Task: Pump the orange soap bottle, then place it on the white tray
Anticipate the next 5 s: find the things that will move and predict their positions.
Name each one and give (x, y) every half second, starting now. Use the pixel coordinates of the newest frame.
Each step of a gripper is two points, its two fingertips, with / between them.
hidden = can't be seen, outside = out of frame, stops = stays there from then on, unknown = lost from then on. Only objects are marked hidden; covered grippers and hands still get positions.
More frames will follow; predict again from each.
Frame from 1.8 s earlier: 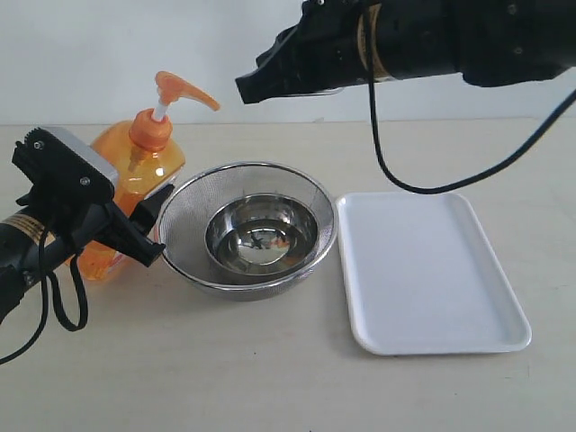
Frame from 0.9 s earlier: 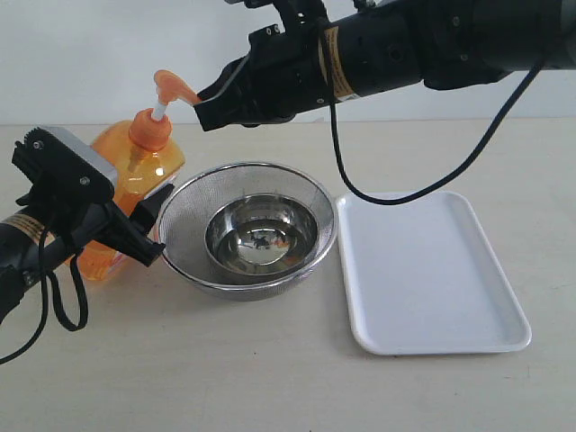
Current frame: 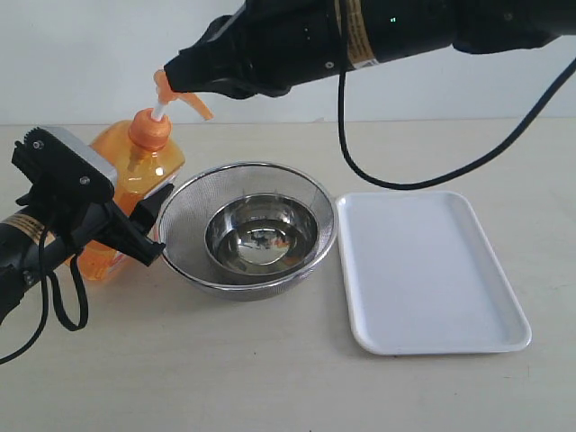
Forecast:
robot's right gripper: (171, 80)/(171, 80) (209, 113)/(209, 113) (197, 121)/(197, 121) (218, 125)/(218, 125) (236, 72)/(236, 72) (192, 38)/(192, 38) (188, 74)/(188, 74) (187, 90)/(187, 90) (178, 98)/(178, 98) (178, 102)/(178, 102) (179, 115)/(179, 115)

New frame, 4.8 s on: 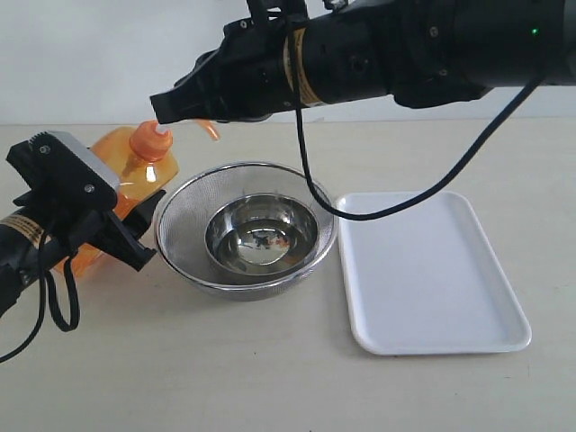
orange soap pump bottle: (119, 191) (114, 191) (111, 190) (107, 190) (119, 192) (129, 192) (128, 192) (126, 192) (125, 192) stops
steel mesh strainer: (247, 230) (247, 230) (247, 230) (247, 230) (247, 230) (252, 230) (252, 230) (255, 231) stops
robot's left gripper: (115, 152)/(161, 193) (112, 153)/(159, 193) (108, 152)/(156, 190) (106, 151)/(154, 190) (124, 146)/(171, 187) (129, 147)/(175, 187) (130, 146)/(177, 187) (139, 149)/(184, 191) (132, 152)/(176, 195) stops
robot's right gripper: (178, 105)/(178, 105) (178, 116)/(178, 116) (159, 117)/(159, 117) (158, 125)/(158, 125) (135, 169)/(135, 169) (121, 30)/(121, 30) (215, 25)/(215, 25) (202, 96)/(202, 96) (198, 123)/(198, 123) (196, 126)/(196, 126) (193, 129)/(193, 129)

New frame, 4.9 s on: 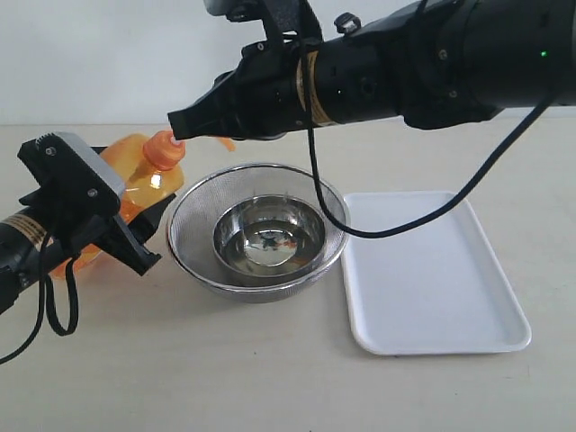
orange soap pump bottle: (121, 193) (121, 193) (123, 193) (124, 190) (109, 186) (102, 185) stops
robot's left gripper: (129, 152)/(173, 196) (127, 152)/(171, 194) (129, 145)/(176, 186) (122, 142)/(172, 178) (97, 137)/(151, 158) (77, 145)/(129, 144) (80, 143)/(134, 150) stops
robot's right gripper: (193, 129)/(193, 129) (194, 123)/(194, 123) (194, 6)/(194, 6) outside (531, 79)/(531, 79) (549, 127)/(549, 127) (536, 133)/(536, 133) (526, 138)/(526, 138) (526, 138)/(526, 138) (526, 138)/(526, 138) outside

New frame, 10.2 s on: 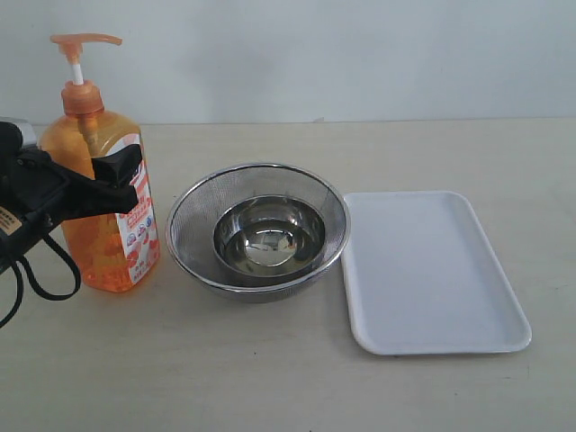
orange soap pump bottle: (103, 186) (103, 186) (104, 189) (103, 142) (102, 59) (275, 20) (439, 79) (446, 122) (444, 150) (442, 166) (438, 181)
robot's left gripper: (82, 143)/(136, 151) (82, 143)/(136, 151) (83, 144)/(136, 149) (51, 85)/(110, 92) outside outside (449, 6)/(509, 30) (451, 74)/(502, 99) (450, 109)/(496, 138) (452, 119)/(497, 151) (448, 135)/(492, 167)

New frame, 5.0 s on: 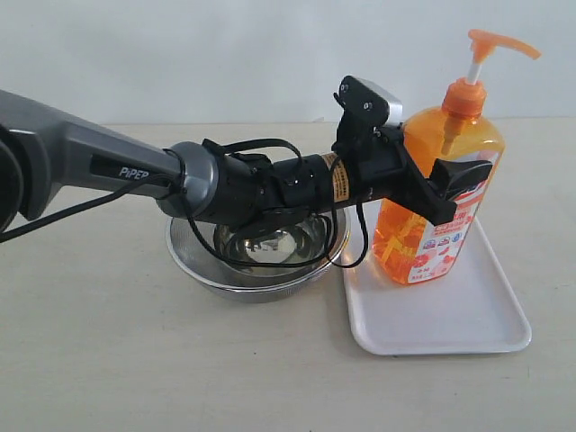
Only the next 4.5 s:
robot's left gripper: (448, 135)/(492, 167) (450, 137)/(498, 168) (434, 125)/(503, 163) (425, 122)/(494, 164) (402, 125)/(459, 168) (355, 132)/(376, 180) (316, 165)/(323, 244) (317, 163)/(319, 242) (314, 191)/(315, 198) (207, 78)/(212, 82)

